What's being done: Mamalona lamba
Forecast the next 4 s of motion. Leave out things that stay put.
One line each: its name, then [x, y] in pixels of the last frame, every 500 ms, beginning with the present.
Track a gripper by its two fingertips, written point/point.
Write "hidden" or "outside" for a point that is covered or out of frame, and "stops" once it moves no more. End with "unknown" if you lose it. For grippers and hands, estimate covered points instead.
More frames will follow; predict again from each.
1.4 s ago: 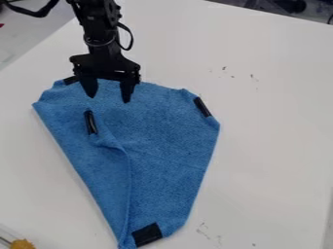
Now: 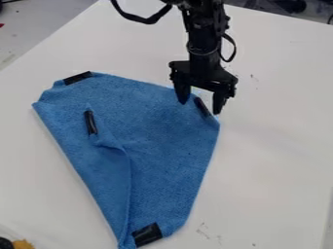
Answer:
blue cloth with black tape: [133, 146] [132, 146] [131, 146] [128, 144] [118, 151] [112, 154] [107, 155] [105, 155] [104, 155]
black robot gripper: [183, 104]/[216, 114] [187, 102]/[207, 108] [192, 100]/[198, 102] [179, 86]/[185, 87] [132, 81]/[138, 82] [91, 109]/[97, 109] [53, 128]/[67, 127] [23, 132]/[55, 131] [5, 135]/[47, 133]

